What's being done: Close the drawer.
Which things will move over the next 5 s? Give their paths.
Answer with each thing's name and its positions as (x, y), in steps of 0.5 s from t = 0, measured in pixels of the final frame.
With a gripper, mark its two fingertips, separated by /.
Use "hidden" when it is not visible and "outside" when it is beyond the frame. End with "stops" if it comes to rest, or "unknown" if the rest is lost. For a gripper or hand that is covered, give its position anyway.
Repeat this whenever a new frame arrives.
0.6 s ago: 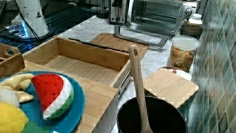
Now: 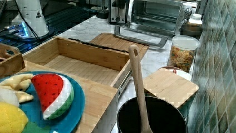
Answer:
wooden drawer with black handle: (81, 67) (81, 67) (81, 67) (81, 67) (81, 67) (80, 68) (76, 72) (69, 78) (61, 86) (54, 94) (49, 98)
black robot gripper: outside outside (115, 35)/(117, 36) (111, 40)/(113, 41) (107, 45)/(110, 46) (104, 49)/(107, 49) (100, 51)/(103, 52) (94, 57)/(97, 58) (86, 64)/(89, 65) (79, 71)/(82, 72) (74, 76)/(77, 77)

